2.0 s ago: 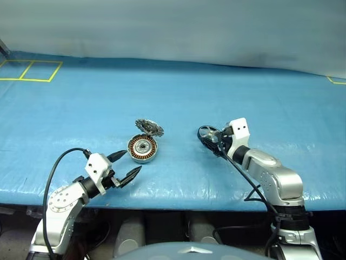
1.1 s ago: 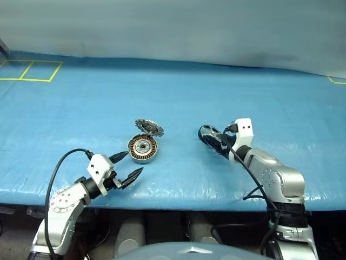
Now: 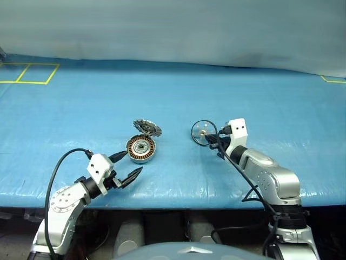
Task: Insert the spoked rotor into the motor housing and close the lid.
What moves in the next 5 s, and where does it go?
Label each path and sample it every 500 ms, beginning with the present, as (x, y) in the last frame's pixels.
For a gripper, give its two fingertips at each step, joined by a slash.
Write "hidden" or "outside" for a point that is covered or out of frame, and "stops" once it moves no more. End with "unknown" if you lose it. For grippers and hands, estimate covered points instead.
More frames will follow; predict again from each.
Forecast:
spoked rotor: (204, 133) (207, 133) (204, 136) (186, 142) (152, 148) (142, 146) (139, 144) (139, 145) stops
left gripper: (129, 151)/(143, 166) (128, 151)/(143, 166) (128, 151)/(143, 166) (127, 152)/(143, 168) (127, 155)/(142, 171) (125, 157)/(140, 172) (124, 158)/(139, 173) (124, 158)/(139, 173) (124, 158)/(139, 173) (124, 157)/(139, 172) (123, 154)/(139, 170)
right gripper: (205, 135)/(207, 139) (205, 139)/(208, 139) (205, 141)/(207, 143) (188, 148)/(190, 151) (156, 155)/(158, 157) (147, 154)/(148, 154) (143, 151)/(145, 149) (142, 151)/(145, 148) (140, 152)/(143, 148) (170, 147)/(172, 145) (176, 126)/(177, 124)

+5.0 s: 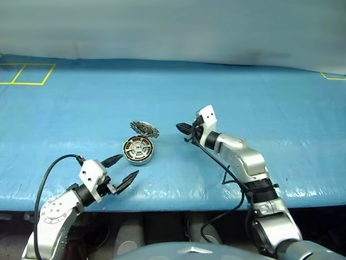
silver motor lid: (144, 129) (143, 133) (137, 147) (138, 148) (137, 149) stops
left gripper: (123, 154)/(139, 170) (123, 154)/(139, 169) (122, 151)/(138, 167) (123, 144)/(139, 161) (120, 142)/(137, 158) (119, 150)/(136, 165) (120, 150)/(136, 165) (121, 147)/(137, 163) (121, 149)/(137, 165) (122, 151)/(137, 167) (123, 153)/(138, 170)
right gripper: (176, 126)/(177, 124) (144, 127)/(146, 125) (134, 150)/(136, 148) (135, 152)/(137, 150) (138, 145)/(141, 141) (133, 147)/(139, 138) (130, 149)/(141, 135) (129, 151)/(142, 134) (130, 153)/(141, 137) (131, 155)/(141, 140) (131, 157)/(141, 140)

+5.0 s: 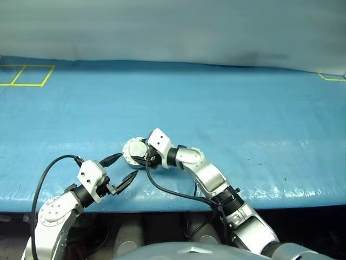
round motor housing: (137, 154) (139, 154) (141, 154) (142, 153) (143, 153) (144, 153) (143, 154) (141, 154) (141, 154) (139, 154) (143, 146)
silver motor lid: (137, 151) (139, 151) (141, 151) (142, 151) (143, 150) (144, 150) (143, 150) (141, 151) (141, 152) (139, 151) (143, 144)
left gripper: (123, 153)/(138, 170) (122, 153)/(138, 169) (125, 146)/(134, 152) (130, 148)/(132, 150) (131, 148)/(133, 149) (132, 147)/(134, 149) (132, 148)/(134, 149) (130, 148)/(132, 150) (130, 148)/(131, 150) (128, 149)/(129, 151) (130, 144)/(131, 147)
right gripper: (131, 157)/(141, 140) (133, 157)/(142, 140) (135, 157)/(144, 140) (138, 155)/(147, 142) (146, 153)/(153, 147) (154, 151)/(159, 152) (154, 150)/(157, 154) (146, 150)/(151, 157) (145, 155)/(150, 160) (145, 155)/(150, 160) (151, 146)/(155, 152)

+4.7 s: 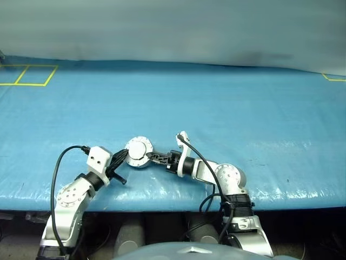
round motor housing: (139, 153) (146, 141) (154, 129) (157, 118) (152, 126) (148, 129) (143, 131) (115, 129) (80, 127) (71, 132) (69, 133)
silver motor lid: (139, 151) (146, 139) (153, 127) (157, 115) (151, 123) (148, 126) (143, 128) (115, 126) (79, 122) (69, 129) (67, 130)
left gripper: (127, 149)/(129, 151) (132, 141)/(133, 144) (137, 133)/(137, 137) (144, 125)/(143, 131) (149, 121)/(148, 130) (150, 119)/(149, 129) (144, 120)/(143, 131) (113, 118)/(114, 129) (70, 115)/(77, 128) (53, 113)/(73, 134) (120, 102)/(141, 109)
right gripper: (146, 154)/(150, 159) (155, 140)/(158, 147) (164, 126)/(166, 134) (169, 114)/(171, 122) (164, 120)/(166, 128) (161, 121)/(163, 130) (165, 118)/(167, 124) (170, 117)/(172, 121) (173, 118)/(175, 122) (175, 119)/(179, 121) (189, 120)/(203, 115)

